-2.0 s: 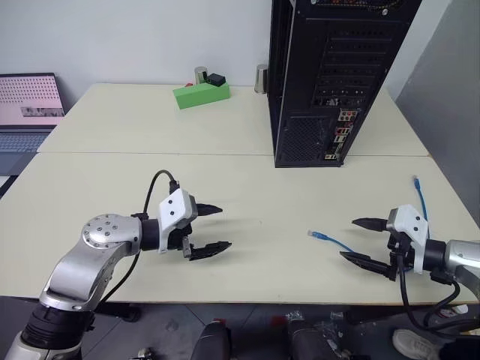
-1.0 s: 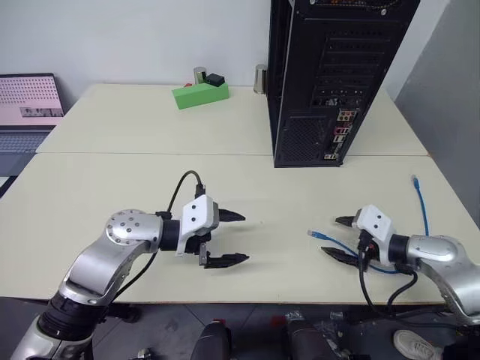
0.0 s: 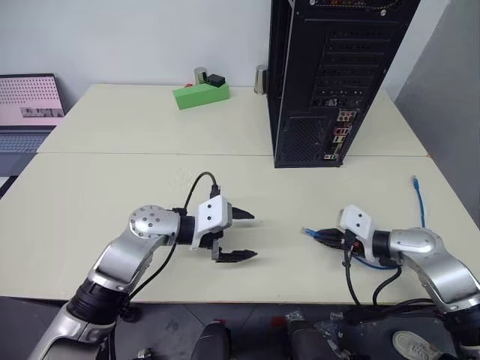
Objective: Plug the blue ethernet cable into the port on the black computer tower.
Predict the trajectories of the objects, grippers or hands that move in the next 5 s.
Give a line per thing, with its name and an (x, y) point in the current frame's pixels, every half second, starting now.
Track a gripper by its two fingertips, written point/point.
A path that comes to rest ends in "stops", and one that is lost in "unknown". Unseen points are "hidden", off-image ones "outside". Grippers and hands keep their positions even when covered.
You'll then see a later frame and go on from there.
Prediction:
blue ethernet cable: (377, 236) (351, 239) (348, 241) (347, 241) (349, 236) (347, 232) (347, 229) (357, 226) (366, 223) (376, 214) (381, 205)
left gripper: (255, 218)/(258, 254) (277, 218)/(277, 254) (277, 229)/(275, 246) (275, 236)/(275, 241) (277, 221)/(275, 228) (280, 216)/(275, 225) (280, 213)/(275, 222) (273, 197)/(276, 214) (267, 182)/(277, 206) (271, 161)/(288, 185) (276, 150)/(297, 170)
right gripper: (315, 232)/(313, 238) (286, 236)/(284, 242) (283, 238)/(281, 245) (281, 236)/(279, 247) (293, 224)/(286, 251) (287, 217)/(277, 235) (283, 218)/(278, 228) (300, 204)/(295, 212) (316, 191)/(313, 196) (334, 170)/(330, 174) (341, 153)/(337, 156)

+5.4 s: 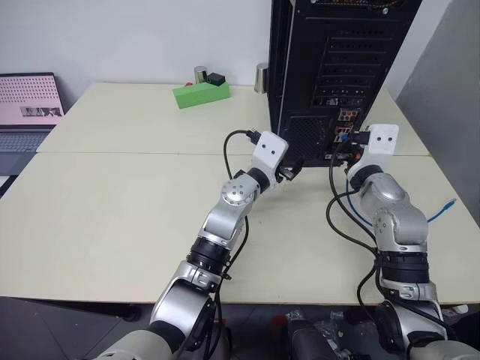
left gripper: (281, 141)/(304, 157) (283, 141)/(306, 160) (284, 142)/(307, 161) (284, 142)/(307, 161) (284, 142)/(307, 161) (286, 142)/(308, 162) (286, 142)/(308, 162) (287, 142)/(310, 161) (282, 141)/(307, 161) (278, 140)/(303, 161) (269, 137)/(296, 160)
right gripper: (347, 139)/(343, 142) (344, 137)/(340, 139) (342, 137)/(339, 139) (342, 137)/(338, 139) (343, 136)/(339, 138) (341, 135)/(338, 137) (341, 133)/(337, 135) (340, 130)/(335, 133) (344, 136)/(333, 138) (348, 142)/(330, 143) (358, 146)/(331, 149)

